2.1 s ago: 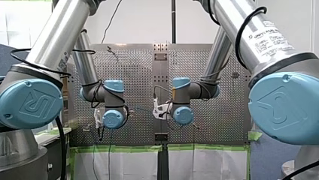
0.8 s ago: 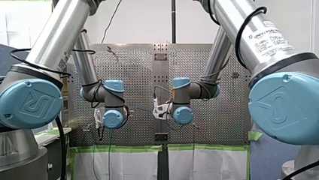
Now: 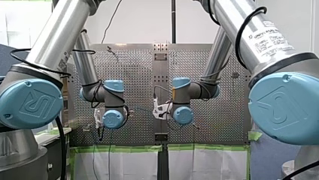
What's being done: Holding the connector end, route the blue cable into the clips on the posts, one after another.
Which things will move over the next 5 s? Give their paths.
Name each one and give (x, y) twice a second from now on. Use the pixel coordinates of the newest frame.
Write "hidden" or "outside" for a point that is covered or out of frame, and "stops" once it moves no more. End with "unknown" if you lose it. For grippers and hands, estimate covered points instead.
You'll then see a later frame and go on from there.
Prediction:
blue cable: (111, 136) (111, 136) (111, 136) (111, 136) (111, 136) (111, 136) (109, 138) (108, 140) (108, 141) (106, 142) (108, 137)
robot's left gripper: (125, 110) (125, 110) (125, 110) (125, 110) (125, 110) (125, 110) (125, 110) (125, 110) (125, 116) (123, 120) (125, 111)
robot's right gripper: (170, 107) (170, 107) (170, 107) (170, 107) (170, 107) (170, 107) (168, 113) (169, 128) (169, 128) (169, 128) (166, 109)

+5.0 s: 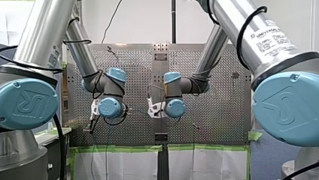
blue cable: (108, 137) (105, 131) (103, 124) (96, 118) (95, 114) (96, 112) (95, 110) (92, 109) stops
robot's left gripper: (125, 111) (122, 96) (116, 85) (110, 71) (107, 62) (106, 55) (105, 49) (106, 48) (103, 48) stops
robot's right gripper: (166, 109) (159, 92) (154, 78) (149, 71) (145, 63) (143, 54) (142, 51) (137, 50) (138, 47) (136, 52) (135, 51)

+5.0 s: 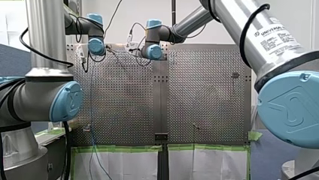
blue cable: (91, 109) (91, 109) (91, 109) (89, 110) (87, 111) (85, 111) (86, 111) (91, 111) (95, 111) (104, 111) (102, 109)
robot's left gripper: (102, 50) (104, 49) (104, 49) (100, 51) (101, 49) (100, 53) (101, 52) (100, 53) (100, 57) (101, 65) (100, 57)
robot's right gripper: (135, 51) (135, 51) (138, 52) (139, 52) (142, 55) (144, 54) (146, 55) stops

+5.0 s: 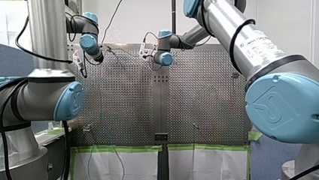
robot's left gripper: (100, 57) (103, 52) (105, 49) (106, 49) (107, 46) (108, 48) (108, 47) (114, 43) (119, 44) (121, 47) (121, 50)

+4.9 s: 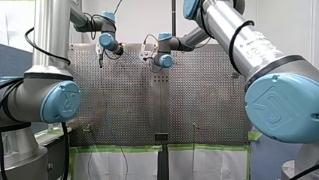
blue cable: (106, 108) (105, 108) (108, 108) (108, 108) (105, 108) (103, 108) (106, 108) (105, 108) (98, 108) (104, 108) (109, 107)
robot's left gripper: (122, 50) (121, 51) (120, 51) (119, 49) (119, 49) (119, 49) (119, 49) (119, 49) (123, 55) (126, 61) (130, 67)
robot's right gripper: (147, 58) (147, 58) (147, 58) (147, 58) (147, 59) (147, 59) (147, 59) (147, 60) (148, 62) (154, 70) (156, 78)

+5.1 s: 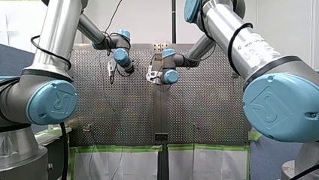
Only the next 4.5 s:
blue cable: (110, 106) (101, 105) (97, 103) (103, 98) (100, 93) (98, 88) (96, 84) (91, 79) (92, 78) (92, 81)
robot's left gripper: (132, 69) (137, 76) (141, 83) (150, 94) (156, 106) (162, 115) (170, 123) (174, 130) (176, 131) (179, 136)
robot's right gripper: (157, 80) (161, 89) (164, 96) (169, 103) (174, 111) (183, 118) (192, 123) (203, 128) (206, 127) (207, 127)

